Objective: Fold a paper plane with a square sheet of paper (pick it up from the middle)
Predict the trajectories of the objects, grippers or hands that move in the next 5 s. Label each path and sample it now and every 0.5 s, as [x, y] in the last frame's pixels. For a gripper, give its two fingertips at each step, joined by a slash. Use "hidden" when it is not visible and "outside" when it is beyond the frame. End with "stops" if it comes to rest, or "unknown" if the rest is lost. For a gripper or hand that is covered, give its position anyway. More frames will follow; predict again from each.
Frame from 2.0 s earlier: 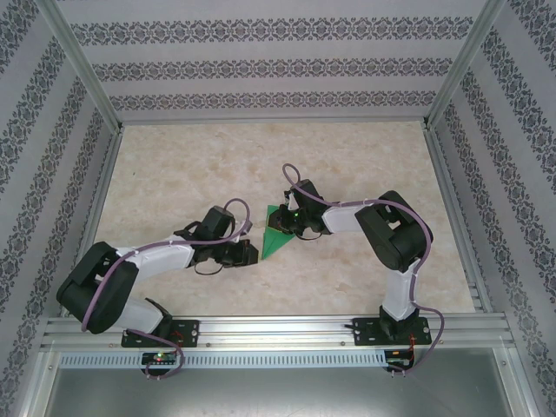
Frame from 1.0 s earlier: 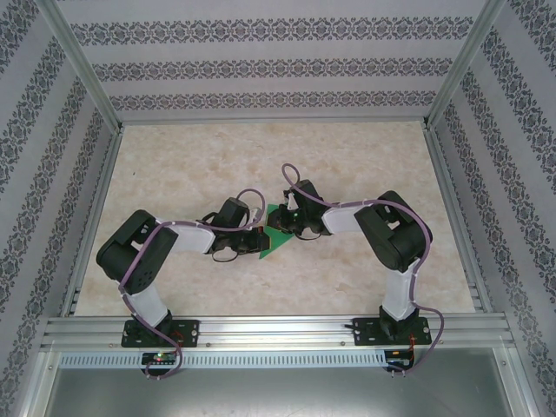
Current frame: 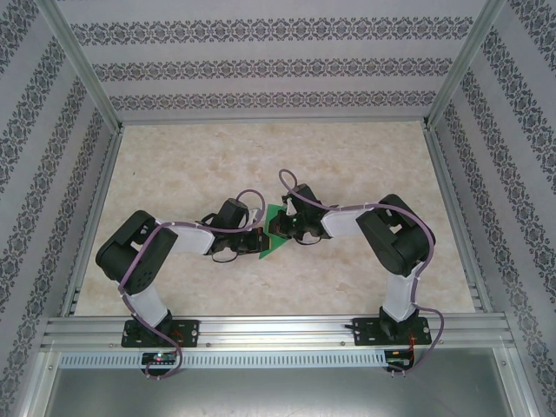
robot's left gripper: [269, 247]/[269, 247] [269, 248]/[269, 248] [269, 248]/[269, 248] [269, 249]/[269, 249] [270, 248]/[270, 248] [270, 248]/[270, 248] [273, 239]/[273, 239] [277, 242]/[278, 242] [270, 250]/[271, 249] [265, 256]/[266, 256] [257, 266]/[258, 266]
robot's right gripper: [269, 231]/[269, 231] [274, 224]/[274, 224] [285, 208]/[286, 209] [293, 200]/[294, 201] [286, 195]/[287, 195] [275, 221]/[276, 221] stops

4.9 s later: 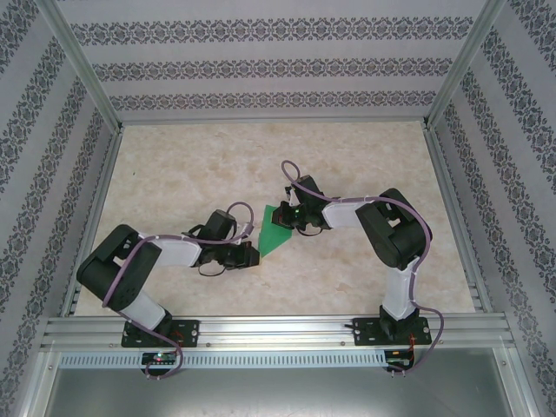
robot's left gripper: [260, 263]/[261, 263] [262, 229]/[264, 228] [270, 241]/[272, 240] [266, 247]/[266, 247] [265, 248]/[265, 248] [265, 252]/[266, 252] [261, 238]/[265, 238] [256, 241]/[261, 241] stops
robot's right gripper: [273, 222]/[273, 222] [271, 222]/[271, 222] [270, 223]/[270, 223] [269, 224]/[269, 224] [274, 220]/[274, 220] [286, 207]/[289, 208] [286, 227]/[294, 230] [279, 238]/[288, 242] [280, 239]/[290, 244] [277, 237]/[286, 243] [274, 233]/[283, 240]

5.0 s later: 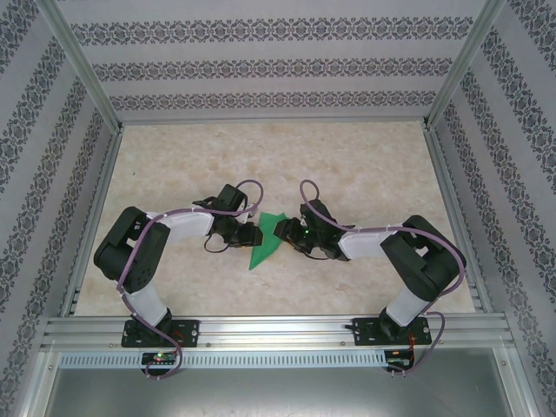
green folded paper: [269, 235] [268, 235] [271, 237] [272, 237] [274, 230] [275, 209] [280, 199] [282, 195] [284, 194] [289, 195] [315, 196]
robot's left gripper: [255, 245]/[261, 244] [255, 245]/[261, 244] [259, 246]/[263, 244] [264, 249]/[266, 248] [266, 242]/[266, 242] [270, 220]/[270, 220] [275, 211]/[275, 211] [276, 207]/[276, 207] [276, 206]/[277, 205] [273, 210]/[278, 203] [246, 215]/[258, 209]
robot's right gripper: [274, 233]/[283, 240] [273, 237]/[281, 245] [274, 236]/[282, 244] [273, 238]/[281, 245] [278, 236]/[286, 244] [280, 216]/[291, 229] [278, 208]/[286, 222] [279, 204]/[281, 210] [280, 205]/[281, 207] [285, 208]/[286, 209] [310, 211]/[311, 211]

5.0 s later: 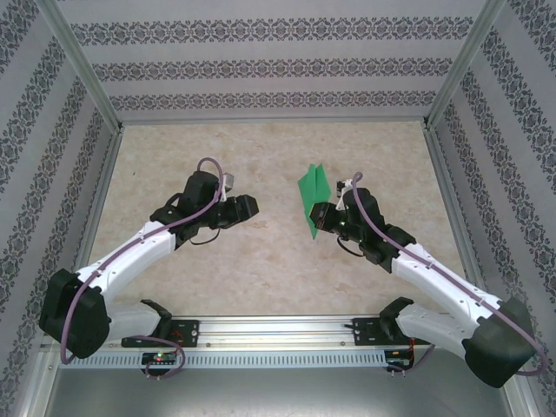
green folded paper: [315, 196] [323, 208] [303, 218] [287, 230] [280, 238] stops
robot's left gripper: [246, 215]/[258, 209] [223, 216]/[243, 211] [202, 222]/[228, 215] [187, 225]/[213, 213] [185, 234]/[212, 221] [219, 238]/[242, 229] [240, 242]/[263, 236] [243, 242]/[266, 235] [242, 241]/[265, 235] [246, 244]/[269, 237] [252, 245]/[273, 237]
robot's right gripper: [310, 211]/[311, 211] [323, 224]/[324, 224] [311, 226]/[311, 226] [291, 244]/[293, 242] [266, 258]/[288, 247] [289, 246]/[293, 246] [288, 244]/[291, 245] [285, 247]/[286, 247] [279, 250]/[279, 250] stops

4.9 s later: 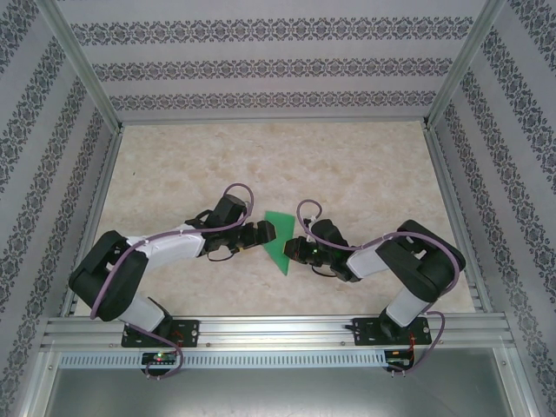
robot's left gripper: [252, 244]/[273, 236] [260, 244]/[278, 236] [268, 241]/[281, 235] [273, 238]/[282, 235] [276, 230]/[286, 227] [277, 234]/[281, 232] [271, 237]/[271, 237] [267, 245]/[267, 245] [262, 248]/[271, 245] [266, 240]/[276, 237] [274, 231]/[281, 228]

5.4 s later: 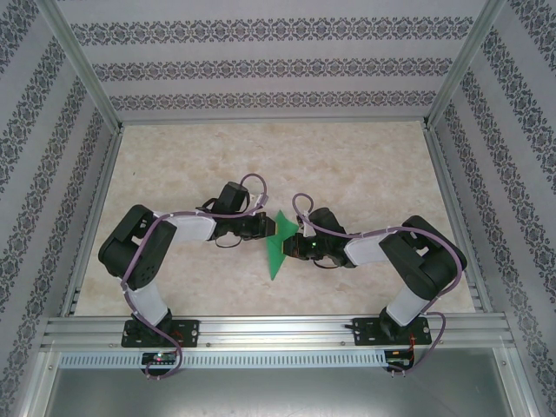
robot's left gripper: [276, 232]/[277, 232] [262, 235]/[262, 234] [262, 238]/[263, 238] [269, 239]/[269, 239] [269, 238]/[270, 238] [270, 237]/[271, 237] [259, 235]/[271, 227] [248, 227]/[261, 220] [255, 240]/[274, 229] [266, 244]/[276, 237] [269, 242]/[275, 238]
robot's right gripper: [281, 250]/[283, 250] [283, 239]/[289, 239] [281, 268]/[291, 260] [269, 272]/[280, 260] [271, 265]/[277, 258] [275, 261]/[275, 260] [281, 261]/[281, 261] [282, 256]/[282, 256] [278, 258]/[278, 258] [281, 258]/[281, 258] [280, 262]/[283, 260]

